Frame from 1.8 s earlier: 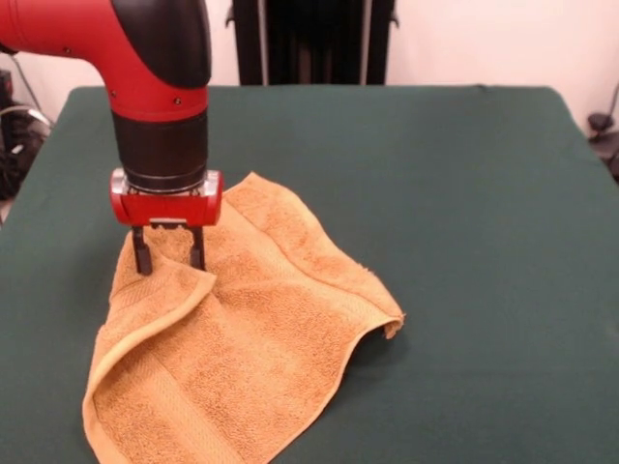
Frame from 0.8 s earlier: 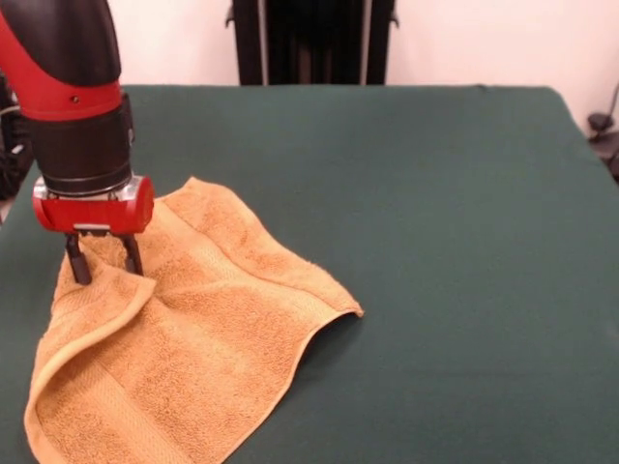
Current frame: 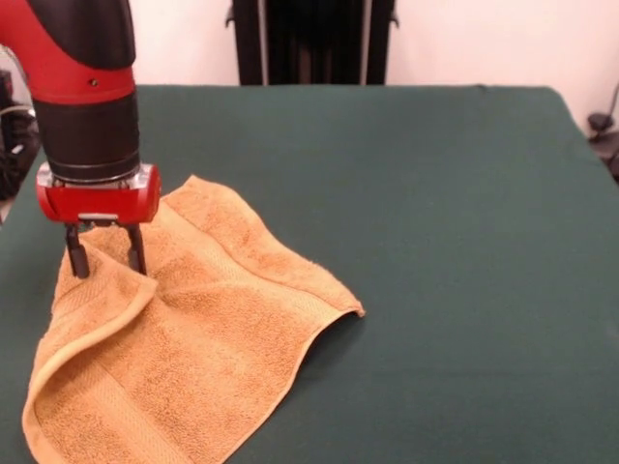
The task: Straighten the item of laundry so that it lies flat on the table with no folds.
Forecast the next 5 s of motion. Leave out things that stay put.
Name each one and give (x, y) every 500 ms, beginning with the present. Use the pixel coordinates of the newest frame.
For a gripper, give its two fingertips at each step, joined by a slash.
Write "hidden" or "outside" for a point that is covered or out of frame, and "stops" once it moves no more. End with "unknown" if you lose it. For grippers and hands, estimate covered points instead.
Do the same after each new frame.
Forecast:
gripper: (138, 280)/(98, 280) (143, 276)/(99, 276) (141, 276)/(98, 276) (135, 276)/(92, 276) (131, 283)/(91, 283) (128, 286)/(88, 286) (128, 286)/(88, 286) (130, 286)/(90, 286) (120, 286)/(110, 287) (120, 287)/(120, 287) (120, 286)/(120, 286)

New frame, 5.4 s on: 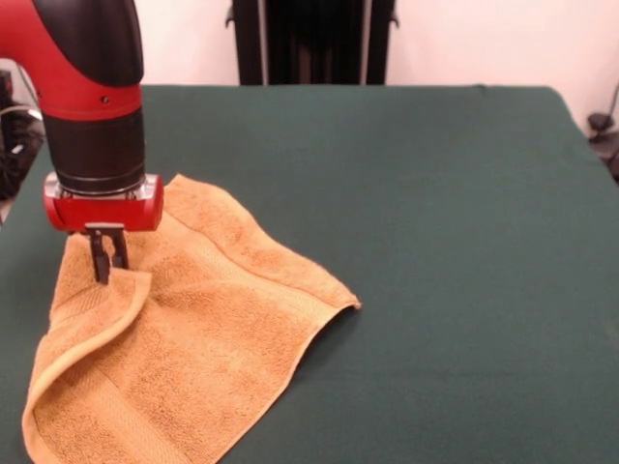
orange towel: (173, 328) (179, 327) (185, 327) stops
gripper: (121, 286)/(121, 286) (130, 279)/(130, 279) (137, 273)/(137, 273) stops

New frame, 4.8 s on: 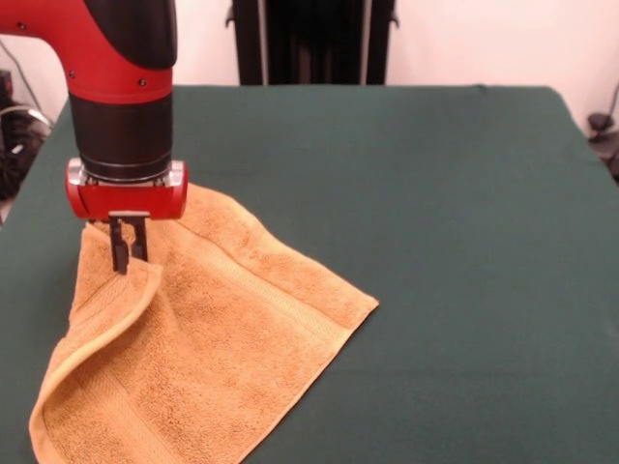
gripper: (139, 275)/(139, 275) (139, 275)/(139, 275) (139, 275)/(139, 275) (140, 275)/(140, 275) (144, 275)/(136, 275) (163, 275)/(121, 276) (163, 275)/(121, 276) (163, 275)/(121, 276) (144, 276)/(144, 276) (147, 276)/(147, 276) (151, 277)/(151, 277)

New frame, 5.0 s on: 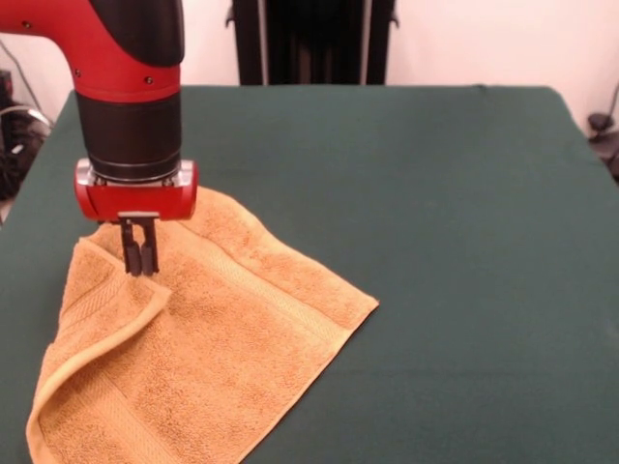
gripper: (150, 277)/(150, 277) (159, 278)/(159, 278) (171, 280)/(171, 280) (170, 281)/(170, 281) (175, 291)/(175, 291) (180, 308)/(180, 308) (180, 309)/(180, 309) (179, 307)/(179, 307) (173, 301)/(173, 301) (150, 290)/(150, 290) (110, 292)/(110, 292)

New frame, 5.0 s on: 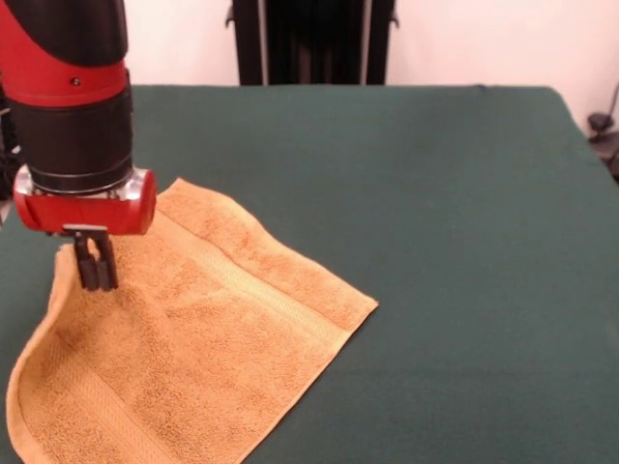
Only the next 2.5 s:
orange towel: (174, 331) (171, 331) (167, 330) (164, 330) (162, 334) (143, 356)
gripper: (110, 293)/(110, 293) (82, 298)/(82, 298) (66, 302)/(66, 302) (76, 319)/(76, 319) (69, 334)/(69, 334) (37, 391)/(37, 391)

